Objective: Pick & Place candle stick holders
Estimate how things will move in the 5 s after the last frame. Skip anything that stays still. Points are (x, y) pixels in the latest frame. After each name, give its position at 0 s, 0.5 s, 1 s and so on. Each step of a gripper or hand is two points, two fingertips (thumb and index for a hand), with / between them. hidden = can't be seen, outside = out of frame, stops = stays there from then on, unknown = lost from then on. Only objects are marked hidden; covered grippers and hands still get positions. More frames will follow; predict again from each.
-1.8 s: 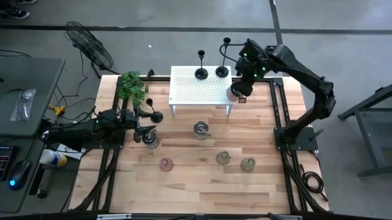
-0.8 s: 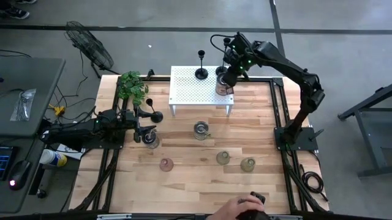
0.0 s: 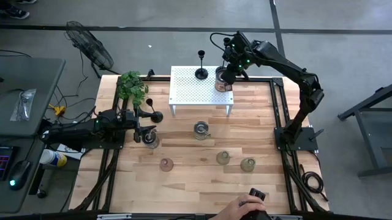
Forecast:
human hand: (262, 208)/(264, 202) (263, 209)/(265, 204) (267, 219)/(274, 218) outside outside outside outside outside outside outside outside
robot's right gripper: (227, 71)/(227, 71) (227, 69)/(228, 67) (232, 75)/(237, 70) (238, 90)/(241, 84) (235, 110)/(237, 103) (232, 116)/(234, 110) (225, 122)/(226, 115) (216, 130)/(216, 122) (212, 135)/(212, 121) (204, 139)/(204, 125) (198, 140)/(198, 126)

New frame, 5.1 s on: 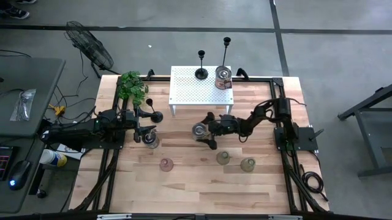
green candle jar with metal lid: (200, 131) (200, 134) (198, 125) (197, 113) (197, 103) (200, 93) (199, 89) stops
robot's right gripper: (196, 141)/(195, 126) (195, 143)/(194, 130) (195, 141)/(194, 128) (191, 125)/(193, 110) (191, 99)/(197, 86) (193, 94)/(200, 81) (192, 94)/(198, 82) (192, 93)/(200, 81) (191, 90)/(199, 77) (189, 87)/(198, 74) (193, 93)/(200, 80)

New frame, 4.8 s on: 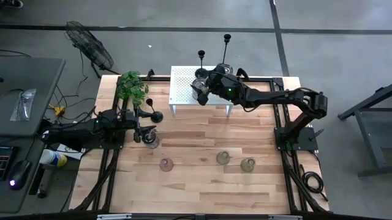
green candle jar with metal lid: (200, 89) (200, 89) (200, 89) (200, 89) (201, 88) (202, 87) (204, 84) stops
robot's right gripper: (191, 86)/(200, 72) (195, 106)/(198, 95) (190, 109)/(190, 108) (192, 100)/(192, 100) (197, 96)/(197, 96) (199, 96)/(199, 96) (205, 93)/(205, 93) (206, 92)/(206, 92) (213, 107)/(213, 107) (205, 103)/(205, 103) (203, 96)/(203, 96)

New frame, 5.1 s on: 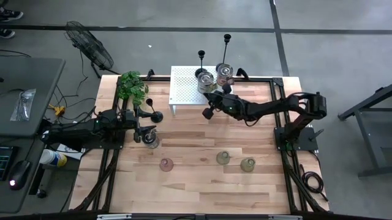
robot's right gripper: (204, 94)/(204, 94) (206, 90)/(206, 90) (206, 89)/(206, 89) (206, 89)/(206, 89) (206, 99)/(206, 99) (212, 114)/(212, 114) (223, 115)/(223, 115) (230, 120)/(230, 120) (233, 122)/(233, 122) (248, 137)/(248, 137) (265, 161)/(265, 161)

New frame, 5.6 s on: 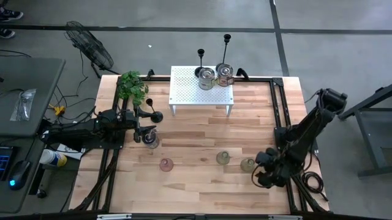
green glass candlestick holder: (247, 164) (246, 164) (244, 164) (244, 164) (244, 164) (244, 164) (244, 164) (242, 161) (240, 157) (237, 151) (232, 125)
robot's right gripper: (255, 175)/(258, 166) (247, 170)/(249, 160) (243, 166)/(245, 156) (245, 169)/(246, 158) (245, 168)/(245, 157) (245, 167)/(245, 157) (245, 165)/(245, 160) (245, 165)/(245, 160) (243, 163)/(243, 157) (236, 152)/(236, 146) (229, 127)/(230, 121)

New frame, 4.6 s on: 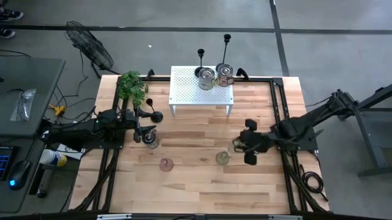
green glass candlestick holder: (235, 146) (231, 117) (223, 98) (221, 92) stops
robot's right gripper: (234, 146)/(235, 141) (227, 118)/(229, 113) (222, 95)/(225, 90) (220, 90)/(224, 86) (220, 90)/(223, 87) (220, 89)/(224, 86) (220, 89)/(224, 85) (218, 88)/(223, 84) (217, 87)/(222, 83) (216, 88)/(223, 83) (218, 87)/(226, 81)

